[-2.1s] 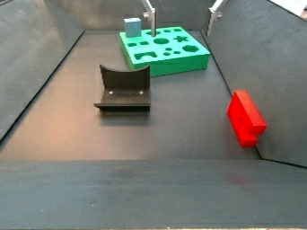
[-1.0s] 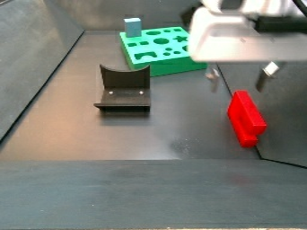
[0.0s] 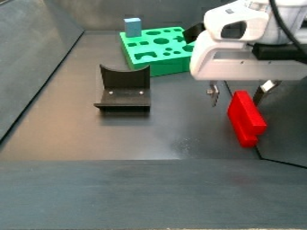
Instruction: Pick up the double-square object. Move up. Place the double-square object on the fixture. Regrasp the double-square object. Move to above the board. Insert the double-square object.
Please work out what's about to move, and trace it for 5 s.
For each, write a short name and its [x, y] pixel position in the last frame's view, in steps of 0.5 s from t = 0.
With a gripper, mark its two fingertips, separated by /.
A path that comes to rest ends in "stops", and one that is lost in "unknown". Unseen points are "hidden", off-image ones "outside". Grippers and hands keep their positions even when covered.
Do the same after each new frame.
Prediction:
red double-square object: [246, 118] [246, 118] [238, 118] [239, 117] [237, 115] [240, 106] [247, 94] [254, 80] [263, 62] [255, 44] [228, 33]
gripper: [215, 104]/[253, 103] [212, 111]/[249, 110] [219, 111]/[242, 110] [223, 110]/[239, 109] [221, 108]/[238, 107] [224, 99]/[241, 99] [228, 87]/[246, 86] [233, 73]/[252, 73] [239, 57]/[259, 57] [233, 39]/[254, 39] [208, 28]/[230, 30]

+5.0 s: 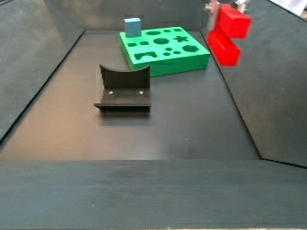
red double-square object: [228, 33] [209, 27] [186, 27] [160, 27] [140, 33] [125, 43] [124, 73] [123, 75] stops
gripper: [208, 28]/[230, 30] [191, 21]/[212, 23] [175, 20]/[195, 22] [148, 22]/[166, 23] [126, 21]/[144, 22] [115, 34]/[133, 34] [115, 66]/[131, 65] [114, 66]/[130, 66] [104, 66]/[140, 66] [99, 42]/[138, 41] [96, 16]/[137, 15]

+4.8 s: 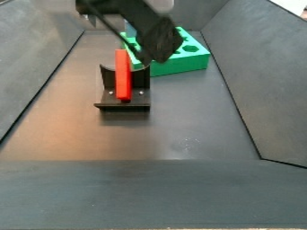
gripper: [96, 24]/[137, 23] [100, 6]/[140, 5] [101, 8]/[141, 5] [101, 10]/[141, 7] [101, 9]/[143, 7] [102, 7]/[144, 6] [107, 6]/[151, 4] [110, 6]/[153, 3] [109, 5]/[153, 3] stops

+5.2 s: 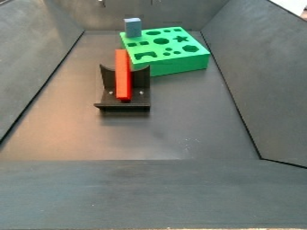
red double-square object: [123, 75] [123, 75] [123, 75] [123, 75] [123, 75] [123, 75] [126, 76] [116, 52] [107, 23] [102, 2] hidden
gripper: [107, 5]/[151, 3] [107, 5]/[151, 3] [108, 8]/[151, 6] [109, 38]/[149, 35] [110, 60]/[147, 58] [110, 77]/[145, 75] [121, 84]/[136, 83] [112, 63]/[129, 62] [105, 38]/[123, 34] [95, 5]/[115, 1] outside

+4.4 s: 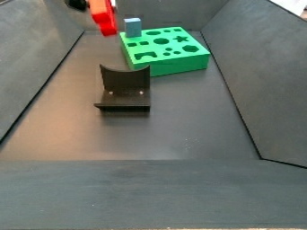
gripper: [97, 12]/[117, 8] outside outside outside outside outside stops

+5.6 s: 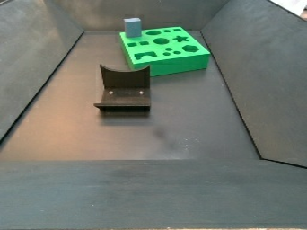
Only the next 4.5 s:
red double-square object: hidden hidden hidden hidden hidden hidden [146, 5] [145, 10] [141, 21] [137, 29]
gripper: outside outside outside outside outside outside outside [149, 16]/[155, 18] [144, 24]/[148, 27] [141, 31]/[144, 34]

